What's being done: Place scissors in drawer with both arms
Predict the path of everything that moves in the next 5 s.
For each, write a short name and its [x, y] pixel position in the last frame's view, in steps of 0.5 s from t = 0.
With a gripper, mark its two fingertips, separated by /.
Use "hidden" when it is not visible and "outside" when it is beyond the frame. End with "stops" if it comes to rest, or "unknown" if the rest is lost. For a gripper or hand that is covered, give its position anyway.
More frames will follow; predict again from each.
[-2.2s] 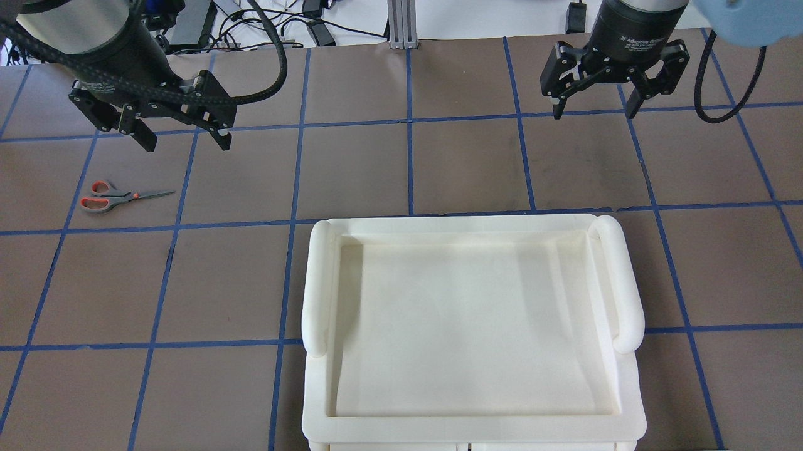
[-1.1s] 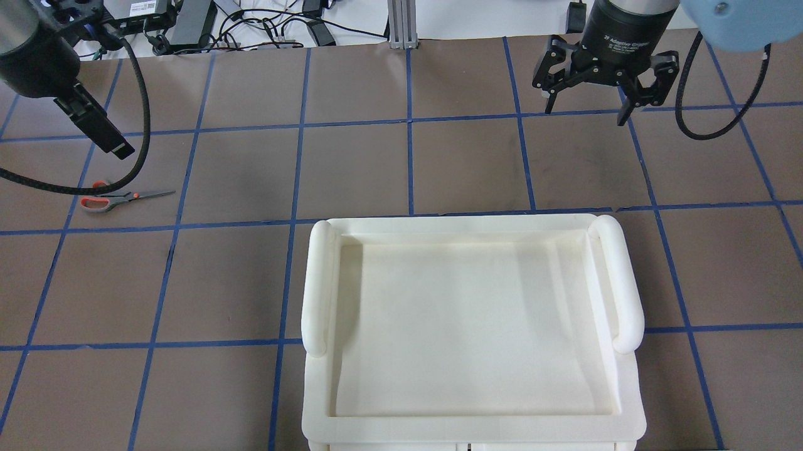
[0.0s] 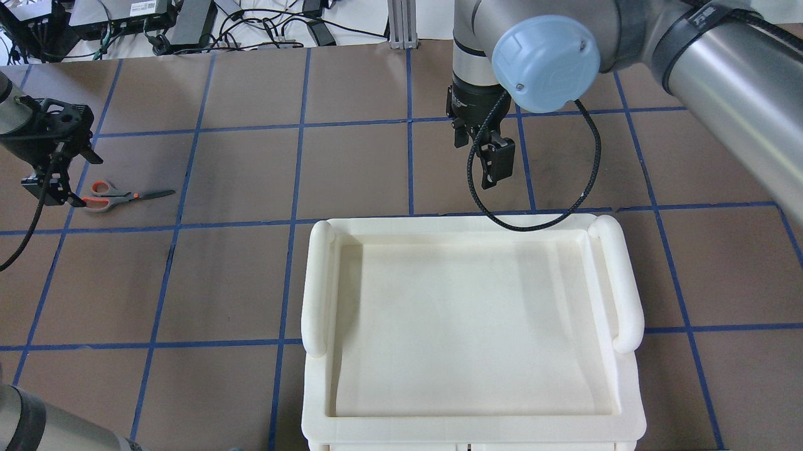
orange-handled scissors: [120, 197] [120, 197] [120, 197] [120, 197] [120, 197] [120, 197] [120, 197] [118, 196] [114, 192] [111, 185] [109, 177]
robot's left gripper: [101, 167]/[85, 206] [108, 173]/[95, 210] [111, 178]/[99, 214] [121, 179]/[111, 214] [126, 181]/[117, 215] [127, 183]/[119, 214] [128, 189]/[122, 211] [125, 191]/[121, 205] [121, 188]/[118, 201] [115, 179]/[112, 193] [115, 169]/[112, 183]
robot's right gripper: [464, 148]/[489, 186] [449, 169]/[459, 207] [444, 194]/[450, 231] [445, 205]/[449, 241] [443, 211]/[446, 246] [444, 217]/[447, 251] [444, 220]/[447, 254] [444, 223]/[447, 256] [441, 226]/[443, 259] [438, 224]/[441, 256] [434, 207]/[437, 241]

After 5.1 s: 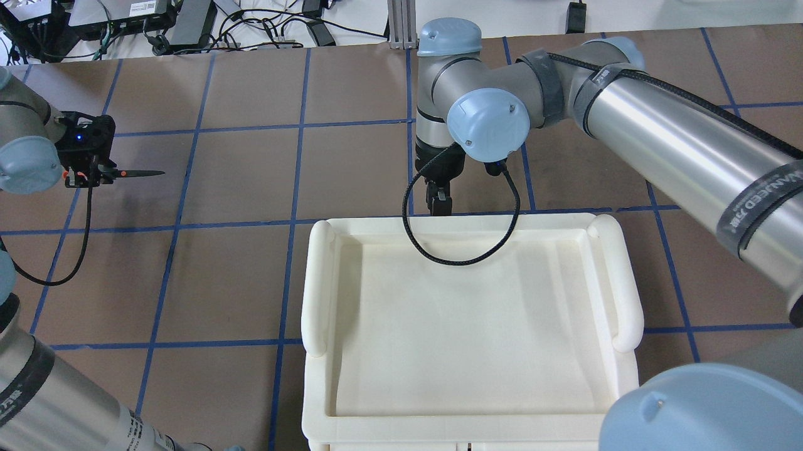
orange-handled scissors: [109, 175] [118, 169] [126, 162] [142, 160] [163, 161] [182, 162] [183, 163] [183, 165] [181, 164] [184, 162] [189, 161]
wooden drawer with white handle: hidden hidden [445, 241] [446, 236] [447, 229] [448, 221] [448, 215] [448, 208] [448, 203] [448, 199] [448, 196]
robot's left gripper: [115, 169]/[112, 183] [119, 165]/[117, 179] [128, 158]/[126, 172] [153, 153]/[149, 167] [182, 150]/[178, 165] [191, 157]/[187, 173] [190, 157]/[186, 174] [190, 159]/[187, 177] [188, 158]/[185, 175] [191, 157]/[188, 174] [196, 155]/[193, 173]
robot's right gripper: [433, 204]/[437, 239] [428, 190]/[435, 226] [427, 182]/[436, 217] [425, 171]/[433, 206] [428, 163]/[436, 198] [431, 158]/[440, 191] [431, 152]/[440, 185] [433, 143]/[443, 177] [435, 138]/[444, 171] [436, 136]/[446, 169] [435, 130]/[445, 163]

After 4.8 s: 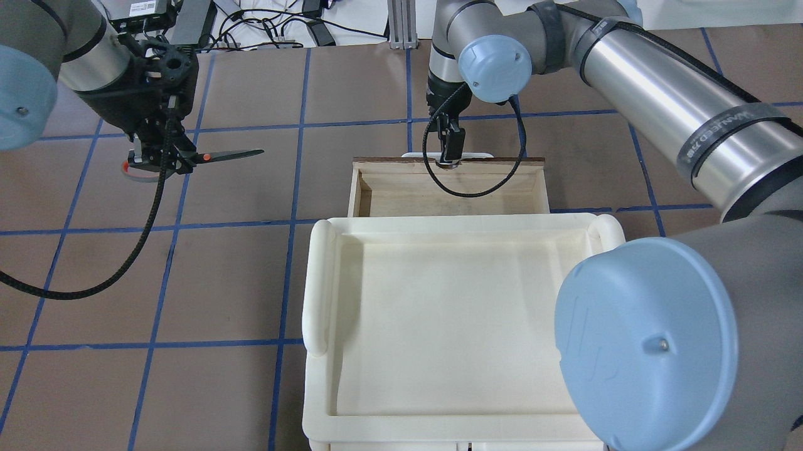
orange-handled scissors: [187, 160] [191, 159] [226, 158] [277, 160] [335, 168] [377, 182] [405, 196] [419, 204] [425, 212] [429, 217] [434, 221]
robot's left gripper: [192, 155]/[190, 173] [199, 154]/[196, 172] [210, 143]/[208, 161] [279, 148]/[279, 166] [342, 163]/[344, 180] [386, 178]/[389, 194] [407, 194]/[410, 210] [421, 201]/[424, 217] [423, 211]/[426, 227] [423, 217]/[426, 233] [432, 220]/[435, 236]
robot's right gripper: [435, 133]/[445, 165] [436, 125]/[450, 158] [461, 101]/[496, 129] [523, 81]/[578, 94] [567, 61]/[630, 65] [576, 54]/[643, 57] [579, 52]/[647, 55] [578, 44]/[647, 48] stops

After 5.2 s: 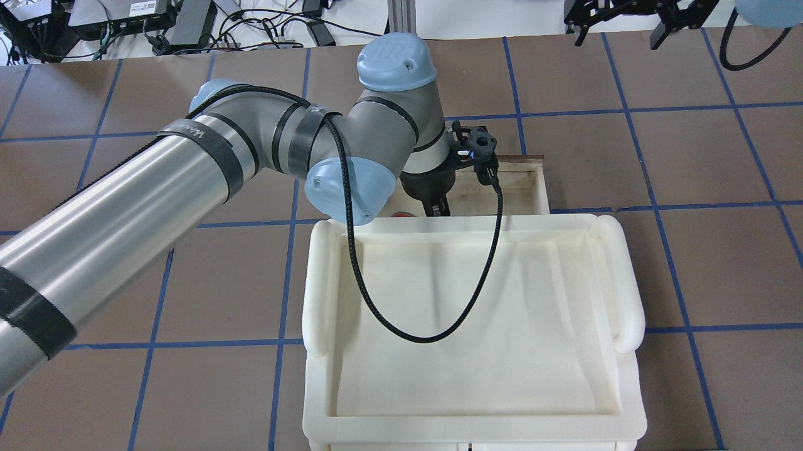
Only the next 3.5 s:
robot's left gripper: [441, 221]/[445, 239] [443, 210]/[450, 239] [412, 164]/[422, 198] [326, 119]/[343, 156] [230, 127]/[252, 162] [129, 154]/[170, 170] [167, 144]/[227, 148] [185, 148]/[250, 145]
robot's right gripper: [580, 40]/[649, 44] [580, 41]/[649, 44] [582, 38]/[653, 41] [579, 43]/[649, 47] [579, 49]/[648, 52] [574, 63]/[642, 67] [575, 68]/[643, 72] [584, 63]/[655, 66]

